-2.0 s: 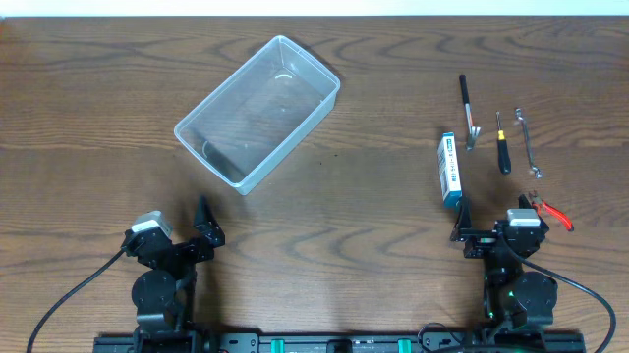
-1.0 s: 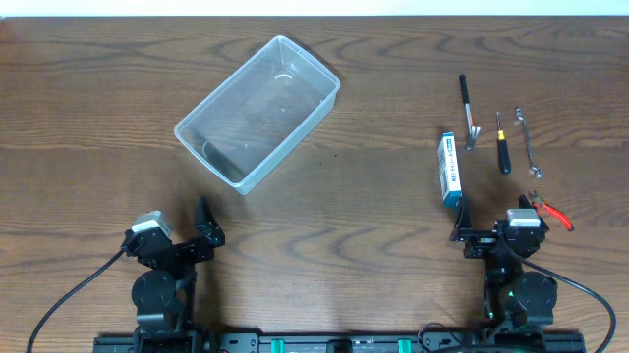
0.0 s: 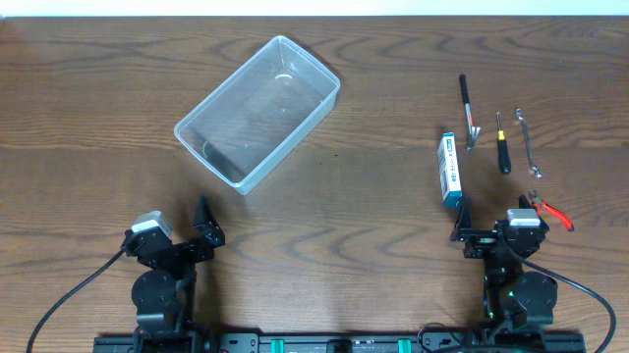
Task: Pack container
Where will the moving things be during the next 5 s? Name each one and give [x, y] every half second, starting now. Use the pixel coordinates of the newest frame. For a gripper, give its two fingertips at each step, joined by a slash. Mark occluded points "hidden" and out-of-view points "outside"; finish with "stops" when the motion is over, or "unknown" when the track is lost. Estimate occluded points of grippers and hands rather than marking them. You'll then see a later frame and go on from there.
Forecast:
robot's left gripper: [158, 208]/[205, 198] [158, 208]/[205, 198] [150, 201]/[198, 191] [61, 116]/[133, 96] [115, 110]/[175, 96] [163, 122]/[214, 107] [183, 109]/[232, 103] [190, 116]/[236, 107] [191, 120]/[237, 110] [198, 120]/[233, 112] [202, 118]/[230, 112]
robot's right gripper: [463, 196]/[519, 196] [461, 196]/[516, 195] [491, 155]/[554, 159] outside [350, 41]/[396, 19] [331, 51]/[374, 26] [308, 86]/[339, 64] [313, 79]/[338, 59] [315, 92]/[338, 75] [323, 88]/[338, 77] [334, 82]/[335, 82]

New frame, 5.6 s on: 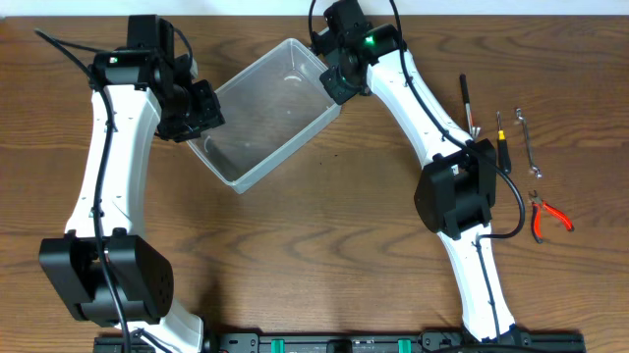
clear plastic container: [264, 115] [285, 113] [305, 111] [320, 118] [328, 128] [327, 129] [324, 128] stops
robot's left gripper: [208, 123]/[226, 116] [224, 159]/[240, 150] [230, 155]/[246, 145] [260, 149]/[276, 142] [260, 151]/[276, 143] [260, 159]/[272, 153] [271, 178]/[272, 178] [293, 205]/[293, 205] stops
robot's right gripper: [341, 87]/[341, 87] [347, 91]/[347, 91] [387, 101]/[388, 101] [405, 121]/[405, 121] [405, 133]/[416, 131] [394, 127]/[411, 123] [394, 119]/[402, 117] [395, 132]/[406, 128] [397, 131]/[408, 129] [398, 114]/[407, 111] [394, 113]/[396, 113]

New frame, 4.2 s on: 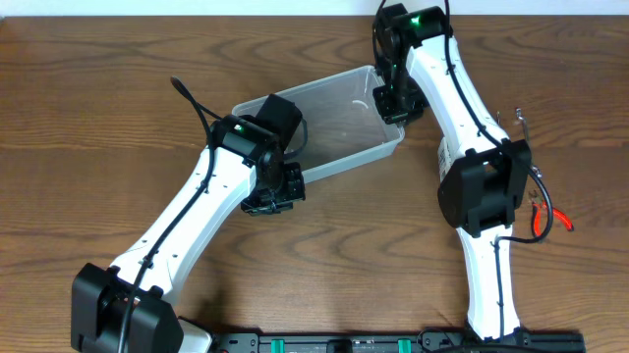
robot's left gripper: [290, 202]/[291, 202] [290, 202]/[291, 202] [290, 201]/[291, 201] [290, 201]/[291, 201] [290, 201]/[291, 201] [284, 207]/[286, 207] [280, 199]/[282, 199] [279, 190]/[281, 190] [278, 187]/[280, 187] [266, 183]/[267, 182] [263, 188]/[264, 188]
robot's right gripper: [399, 123]/[400, 123] [399, 116]/[412, 112] [388, 113]/[388, 113] [388, 132]/[388, 132] [395, 154]/[396, 153] [381, 137]/[396, 132] [380, 139]/[388, 136] [377, 145]/[385, 142] [380, 151]/[388, 148] [382, 153]/[389, 151] [373, 144]/[386, 139]

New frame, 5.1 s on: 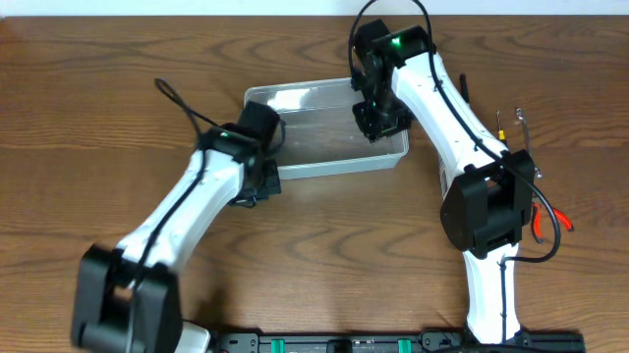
white and blue box: [450, 171] [450, 171] [450, 171] [450, 171] [450, 171] [449, 171] [441, 172] [429, 175] [426, 177] stops
robot's left gripper: [260, 185]/[262, 185] [173, 159]/[222, 140] [159, 161]/[206, 138] stops
robot's right gripper: [370, 139]/[385, 134] [406, 93]/[458, 82] [486, 93]/[537, 95] [472, 114]/[513, 115] [465, 119]/[503, 120] [459, 131]/[494, 132] [455, 133]/[489, 134] [454, 139]/[484, 140] [467, 140]/[475, 140] [475, 131]/[478, 131] [454, 59]/[457, 59]

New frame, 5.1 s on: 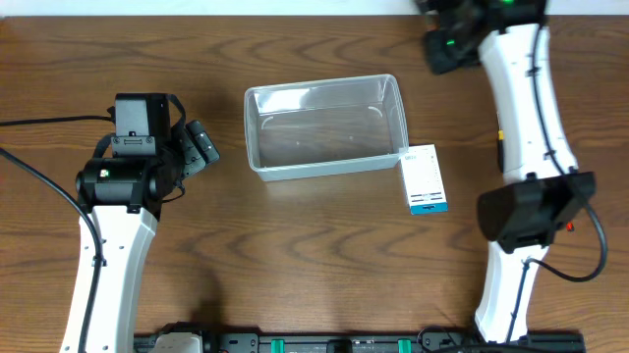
small hammer with black handle: hidden [306, 96] [308, 123] [314, 143] [312, 152] [310, 148] stops
robot's right gripper: [430, 61]/[434, 60] [348, 115]/[350, 112] [349, 132]/[350, 129] [352, 151]/[353, 148] [347, 166]/[357, 125] [340, 127]/[362, 86] [375, 121]/[422, 98] [404, 121]/[456, 119] [411, 143]/[461, 140] [420, 155]/[468, 152] [411, 151]/[456, 150]

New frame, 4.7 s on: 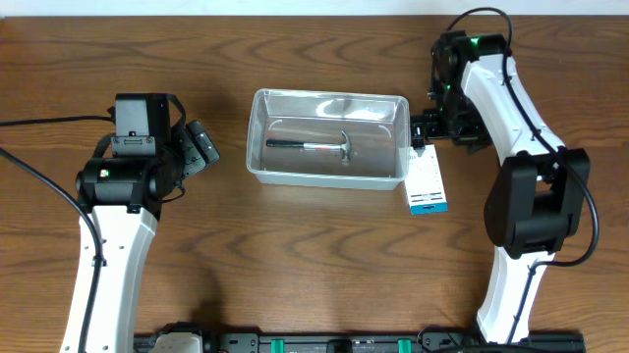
clear plastic container: [329, 139] [322, 139] [314, 138] stops
small hammer with black handle: [310, 146] [303, 146] [296, 145] stops
white and blue box: [424, 179] [424, 179] [424, 179] [424, 179] [424, 179] [424, 179] [425, 179] [428, 175] [420, 141] [400, 94] [349, 98]
robot's right gripper: [418, 154]/[465, 153] [408, 143]/[453, 142] [391, 132]/[432, 134] [407, 152]/[451, 149] [400, 151]/[443, 145] [400, 174]/[442, 168] [403, 179]/[442, 174] [409, 176]/[439, 173] [420, 122]/[454, 119] [376, 97]/[408, 76] [336, 107]/[354, 72]

